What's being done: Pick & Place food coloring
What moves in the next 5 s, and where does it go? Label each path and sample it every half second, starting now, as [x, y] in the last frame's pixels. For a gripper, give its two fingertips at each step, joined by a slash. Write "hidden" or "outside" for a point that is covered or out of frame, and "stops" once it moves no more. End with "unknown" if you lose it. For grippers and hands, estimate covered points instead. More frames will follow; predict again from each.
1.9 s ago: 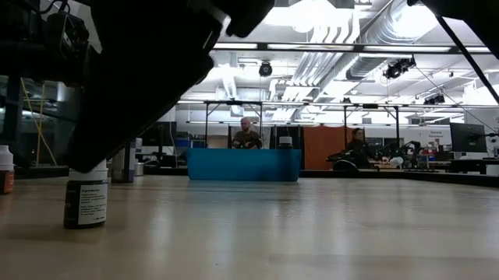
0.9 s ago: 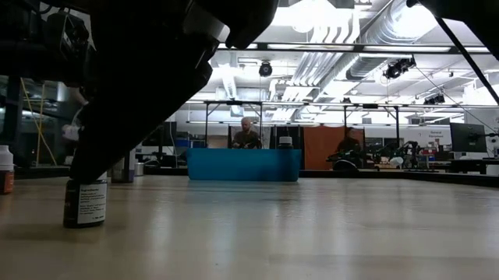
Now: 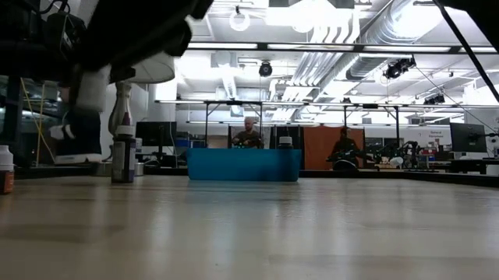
small black food coloring bottle: [91, 78] [163, 13] [211, 44] [229, 78] [247, 112] [255, 135] [253, 142] hidden hidden hidden hidden
robot's right gripper: [92, 69]/[95, 76] [164, 4]/[165, 11] [209, 42]/[210, 44] [243, 92]/[245, 92] [246, 125]/[249, 126] [254, 139]/[258, 140] [250, 150]/[254, 151] [254, 154]/[258, 155] [250, 159]/[254, 160] [248, 166]/[253, 167] [247, 165]/[251, 166]

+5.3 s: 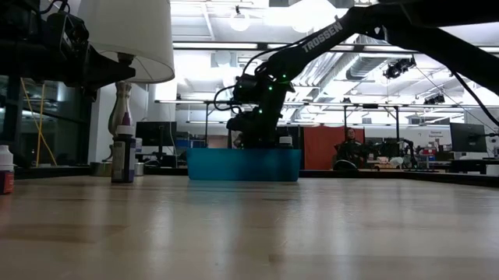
robot's right gripper: [248, 166]/[255, 167] [245, 151]/[255, 154] [241, 104]/[249, 109] [229, 61]/[229, 69] [207, 80]/[206, 86] [161, 102]/[165, 107] [142, 115]/[148, 121] [135, 112]/[146, 118] [119, 119]/[133, 125] [112, 126]/[126, 133] [113, 127]/[124, 132]

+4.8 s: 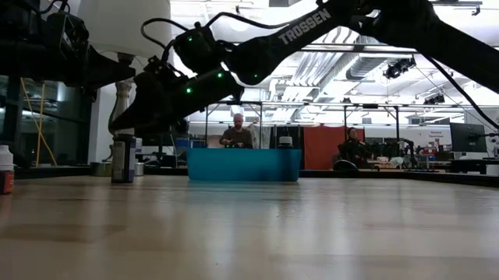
purple food coloring bottle: [124, 150] [124, 150] [124, 150] [146, 136] [173, 119] [193, 115] [201, 129] [209, 143] [214, 152] stops
robot's right gripper: [111, 126]/[124, 132] [114, 128]/[123, 131] [116, 128]/[122, 131] [130, 125]/[136, 128] [164, 105]/[170, 107] [193, 91]/[200, 94] [210, 105]/[218, 106] [210, 125]/[217, 127] [212, 132]/[219, 134] stops

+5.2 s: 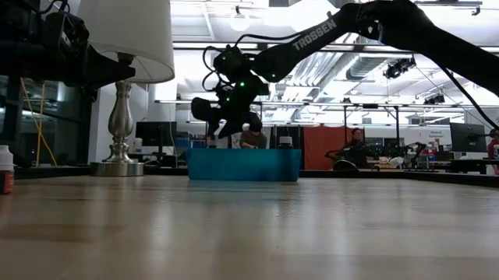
robot's right gripper: [208, 134]/[217, 136] [209, 109]/[217, 110] [193, 67]/[199, 74] [202, 43]/[199, 55] [171, 8]/[172, 33] outside/[69, 30] [4, 30]/[32, 55] outside outside outside outside

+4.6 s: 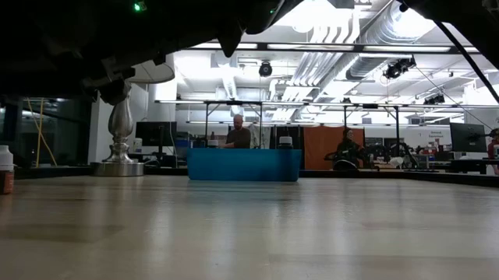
red food coloring bottle: hidden hidden [0, 113] [84, 89] [157, 73] [187, 88] [211, 103] [210, 117] [209, 129] [209, 140] [209, 145]
robot's right gripper: outside outside outside [68, 25]/[86, 35] [144, 55]/[157, 59] [174, 69]/[183, 71] [205, 92]/[211, 94] [204, 106]/[211, 107] [204, 115]/[213, 116] [210, 129]/[218, 131] [206, 142]/[214, 143]

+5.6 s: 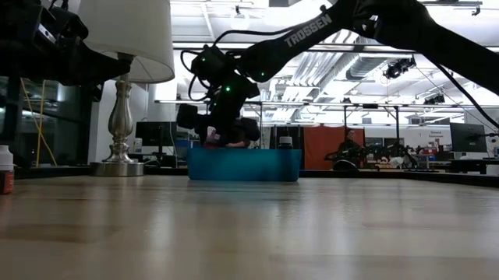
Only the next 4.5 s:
robot's right gripper: [201, 145]/[214, 148] [196, 141]/[210, 144] [196, 136]/[210, 138] [196, 90]/[209, 95] [228, 43]/[234, 51] [286, 13]/[286, 14] outside [377, 29]/[377, 29] [376, 38]/[376, 38] [374, 57]/[374, 57]

